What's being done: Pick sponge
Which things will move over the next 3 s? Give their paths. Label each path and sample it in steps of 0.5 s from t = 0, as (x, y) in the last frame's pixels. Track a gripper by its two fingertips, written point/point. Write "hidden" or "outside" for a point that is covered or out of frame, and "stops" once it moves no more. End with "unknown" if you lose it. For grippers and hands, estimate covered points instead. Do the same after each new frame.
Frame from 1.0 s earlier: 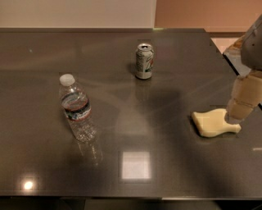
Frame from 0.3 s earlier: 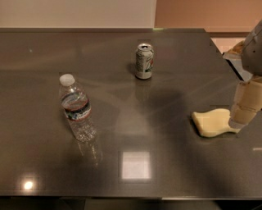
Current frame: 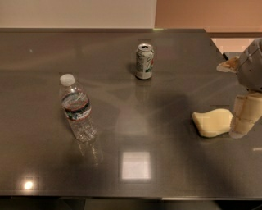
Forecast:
yellow sponge: (215, 123) (215, 123) (215, 123) (215, 123) (214, 119) (215, 116) (214, 112)
robot gripper: (217, 69)/(235, 136) (212, 75)/(232, 138) (204, 84)/(227, 141) (204, 92)/(225, 140) (206, 105)/(218, 131) (206, 104)/(217, 126) (207, 100)/(217, 119)

